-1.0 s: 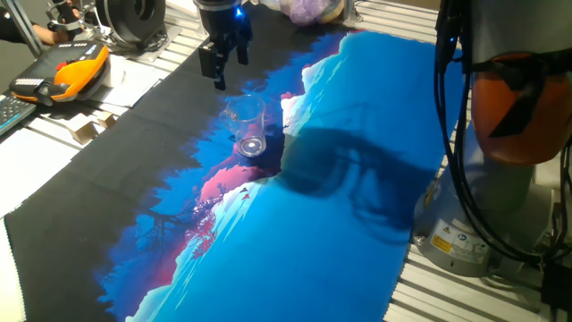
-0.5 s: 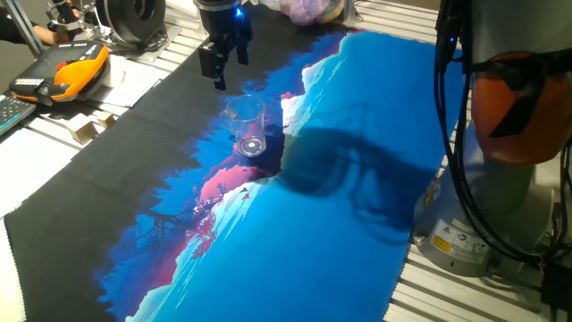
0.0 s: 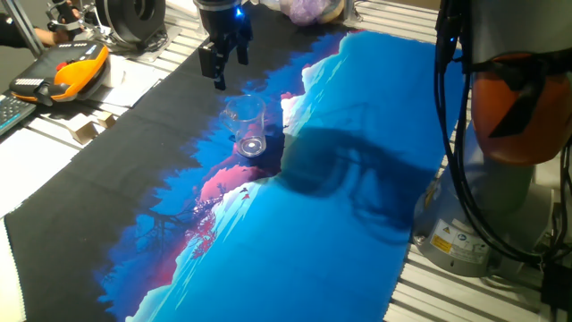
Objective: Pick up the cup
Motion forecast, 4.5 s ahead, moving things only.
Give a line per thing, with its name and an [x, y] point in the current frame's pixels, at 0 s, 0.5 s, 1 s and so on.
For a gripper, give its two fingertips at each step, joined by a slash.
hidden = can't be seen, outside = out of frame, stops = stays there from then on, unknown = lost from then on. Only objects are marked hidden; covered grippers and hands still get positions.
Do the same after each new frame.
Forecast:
black robot gripper: [221, 89]/[243, 63] [225, 89]/[240, 69] [231, 85]/[238, 76] [232, 82]/[236, 80] [232, 82]/[236, 80] [228, 95]/[236, 87] [223, 107]/[237, 95] [223, 123]/[240, 109] [227, 127]/[235, 118] [228, 114]/[231, 111]

